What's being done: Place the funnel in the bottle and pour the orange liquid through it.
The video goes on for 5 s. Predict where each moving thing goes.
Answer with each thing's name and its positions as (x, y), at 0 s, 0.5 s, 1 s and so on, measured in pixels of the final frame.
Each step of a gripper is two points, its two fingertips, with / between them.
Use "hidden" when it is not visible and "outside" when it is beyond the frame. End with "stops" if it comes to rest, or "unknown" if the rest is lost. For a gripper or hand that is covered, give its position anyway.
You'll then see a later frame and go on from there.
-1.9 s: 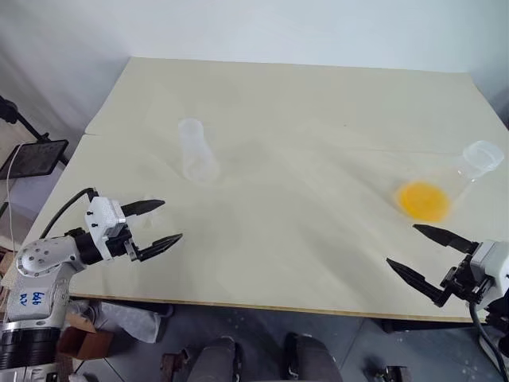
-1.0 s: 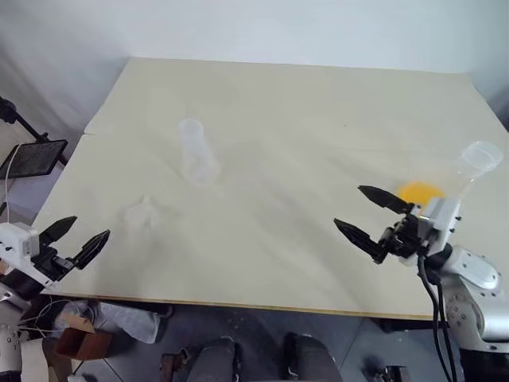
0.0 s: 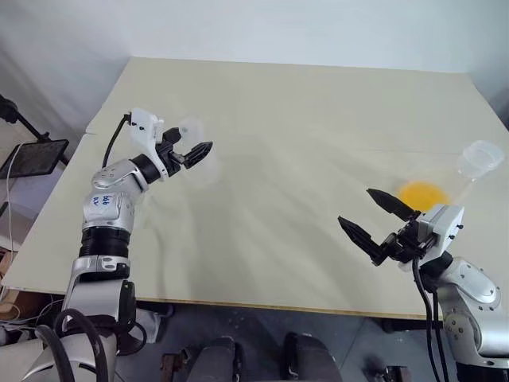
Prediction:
small frosted plastic flask: (197, 155) (201, 156) (278, 170) (319, 195) stops
clear funnel: (145, 207) (151, 199) hidden (171, 189) (161, 195) (146, 210) (128, 204) (115, 187) (117, 180) (123, 175) (137, 168)
left gripper: (181, 130)/(213, 142) (188, 131)/(212, 137) (280, 141)/(295, 159) (326, 162)/(337, 187) (278, 155)/(289, 187) (140, 190)/(167, 213) (84, 217)/(118, 232) (80, 218)/(116, 227) (71, 199)/(105, 207) (82, 187)/(113, 192) (94, 161)/(124, 167)
right gripper: (367, 189)/(338, 216) (367, 194)/(337, 220) (405, 215)/(367, 237) (444, 237)/(397, 256) (409, 212)/(368, 239) (340, 200)/(318, 235) (317, 202)/(302, 241) (316, 207)/(302, 245) (321, 207)/(305, 244) (324, 208)/(307, 244) (325, 210)/(307, 246)

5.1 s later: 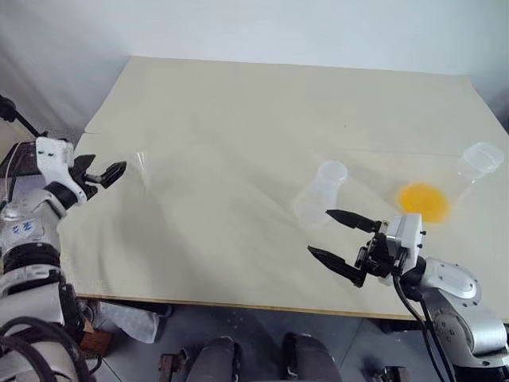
clear funnel: (141, 166) (149, 166) (159, 168) (165, 174) (170, 186) (177, 212) (153, 217) (129, 223) (126, 223) (129, 221) (138, 214)
left gripper: (96, 154)/(126, 162) (135, 147)/(162, 158) (161, 151)/(184, 168) (156, 162)/(175, 181) (169, 187)/(180, 209) (171, 198)/(176, 226) (155, 204)/(165, 231) (139, 209)/(154, 235) (129, 209)/(148, 233) (117, 208)/(141, 229) (119, 204)/(144, 221)

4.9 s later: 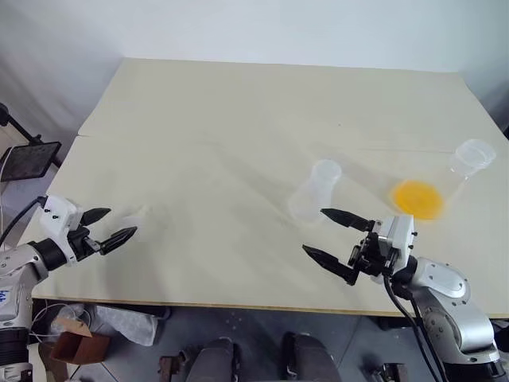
clear funnel: (131, 220) (165, 193) (198, 166) (261, 151) (298, 156) (327, 159) (338, 164) (338, 164) (338, 164) (329, 162) (335, 164)
left gripper: (111, 209)/(138, 227) (152, 184)/(169, 199) (192, 158)/(201, 171) (262, 149)/(266, 158) (297, 156)/(301, 164) (325, 160)/(329, 167) (336, 158)/(341, 167) (270, 155)/(276, 176) (213, 166)/(220, 195) (216, 186)/(227, 220) (215, 190)/(231, 222)
right gripper: (320, 210)/(301, 245) (339, 213)/(317, 248) (357, 216)/(332, 251) (380, 212)/(346, 244) (383, 217)/(345, 247) (382, 221)/(341, 248) (381, 219)/(339, 245) (450, 227)/(398, 244) (507, 242)/(472, 255) (507, 175)/(495, 186) (497, 151)/(458, 158)

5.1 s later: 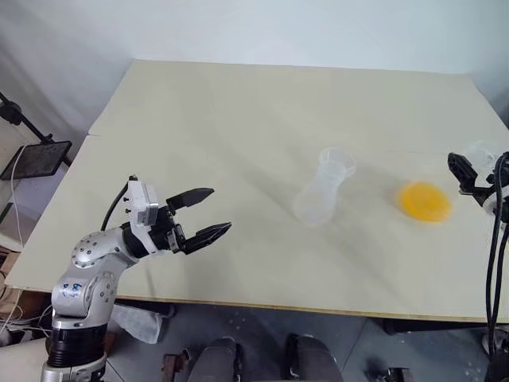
large clear conical flask: (445, 183) (442, 181) (402, 163) (400, 141) (405, 121) (406, 109) (403, 110) (401, 110) (401, 108) (404, 104) (406, 102)
left gripper: (215, 190)/(232, 223) (212, 185)/(230, 219) (216, 183)/(232, 216) (219, 184)/(236, 216) (221, 183)/(238, 215) (222, 182)/(239, 214) (222, 183)/(238, 214) (223, 183)/(239, 214) (224, 182)/(240, 214) (225, 183)/(240, 214) (227, 183)/(243, 216)
right gripper: (495, 146)/(450, 153) (485, 150)/(444, 155) (416, 139)/(379, 148) (395, 133)/(375, 129) (380, 130)/(377, 108) (366, 132)/(371, 101) (357, 141)/(363, 109) stops

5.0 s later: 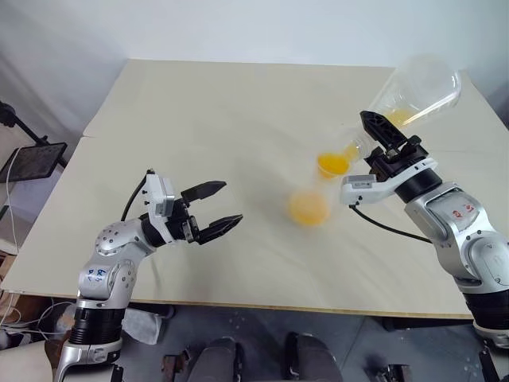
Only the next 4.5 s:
large clear conical flask: (406, 102) (405, 101) (406, 98) (405, 95) (405, 94) (410, 116) (448, 166) (449, 178) stops
left gripper: (227, 183)/(243, 216) (227, 183)/(243, 216) (227, 183)/(243, 216) (226, 182)/(243, 214) (226, 182)/(243, 214) (226, 182)/(243, 214) (221, 175)/(237, 208) (223, 174)/(239, 207) (208, 188)/(223, 219) (188, 201)/(204, 232)
right gripper: (355, 143)/(360, 111) (354, 142)/(361, 110) (353, 142)/(359, 110) (352, 141)/(357, 109) (352, 140)/(357, 108) (380, 127)/(387, 98) (493, 135)/(457, 138) (504, 141)/(457, 144) (458, 194)/(425, 216) (414, 236)/(396, 275)

